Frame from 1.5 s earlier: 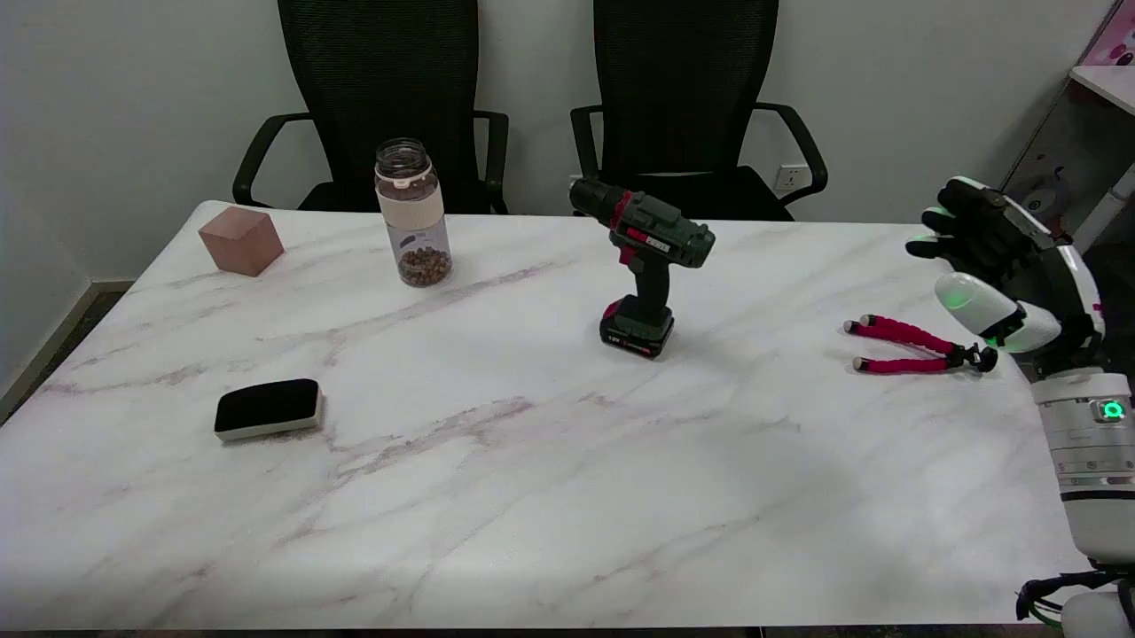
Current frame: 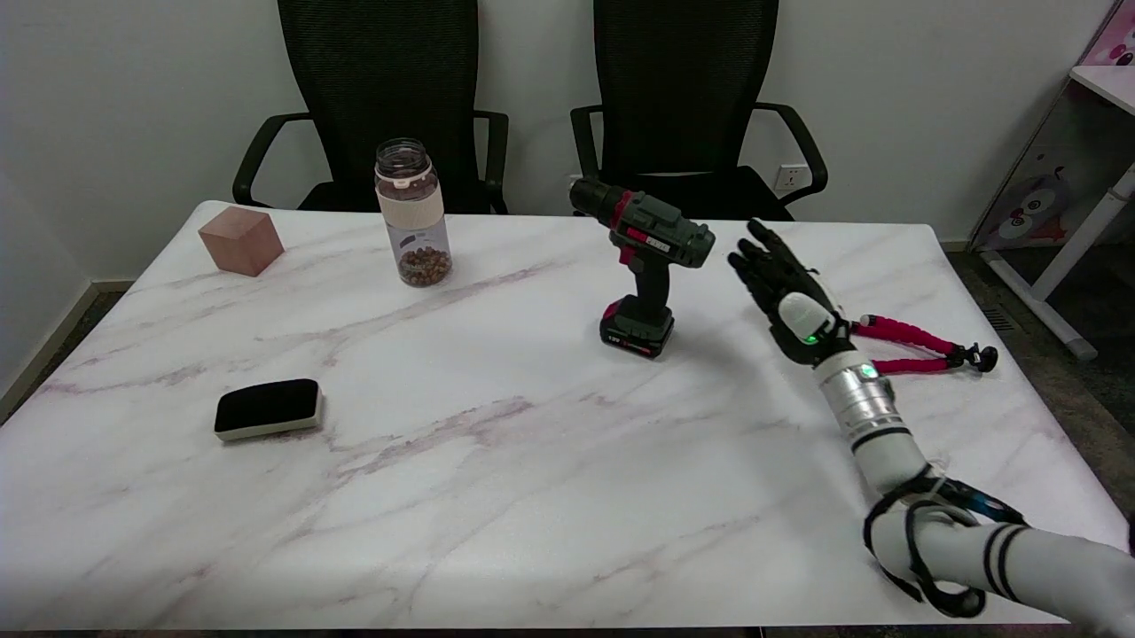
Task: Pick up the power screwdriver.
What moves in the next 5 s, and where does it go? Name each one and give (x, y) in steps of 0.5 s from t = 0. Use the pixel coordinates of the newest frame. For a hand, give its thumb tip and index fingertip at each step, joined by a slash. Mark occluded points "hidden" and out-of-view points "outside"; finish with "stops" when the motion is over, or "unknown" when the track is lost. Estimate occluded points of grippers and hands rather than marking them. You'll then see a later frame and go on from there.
five-fingered robot hand: (786, 303)/(750, 223) (722, 274)/(679, 209) (686, 262)/(644, 217) (674, 260)/(632, 223) (673, 266)/(632, 230) (678, 273)/(634, 239) (677, 276)/(629, 245) (672, 278)/(622, 249) (661, 275)/(618, 249) (644, 267)/(617, 248) (632, 261)/(614, 250)

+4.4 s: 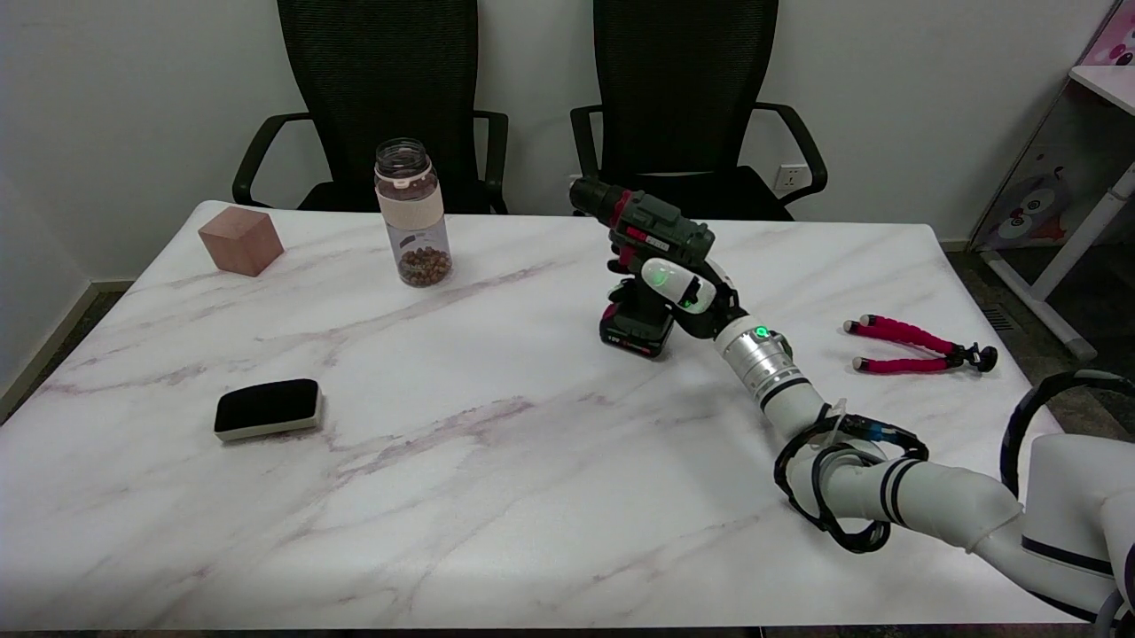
dark green and red power screwdriver: (644, 264) (647, 264) (656, 264) (665, 264) (665, 264) (663, 264) (654, 262) (652, 225) (655, 177) (657, 138) (647, 125)
five-fingered robot hand: (645, 268)/(617, 248) (634, 262)/(614, 250) (627, 252)/(615, 246) (626, 250)/(623, 236) (624, 250)/(631, 239) (620, 246)/(629, 237) (608, 244)/(618, 235) (603, 212)/(614, 200) (602, 169)/(614, 154) (599, 133)/(610, 117) (586, 122)/(596, 104)

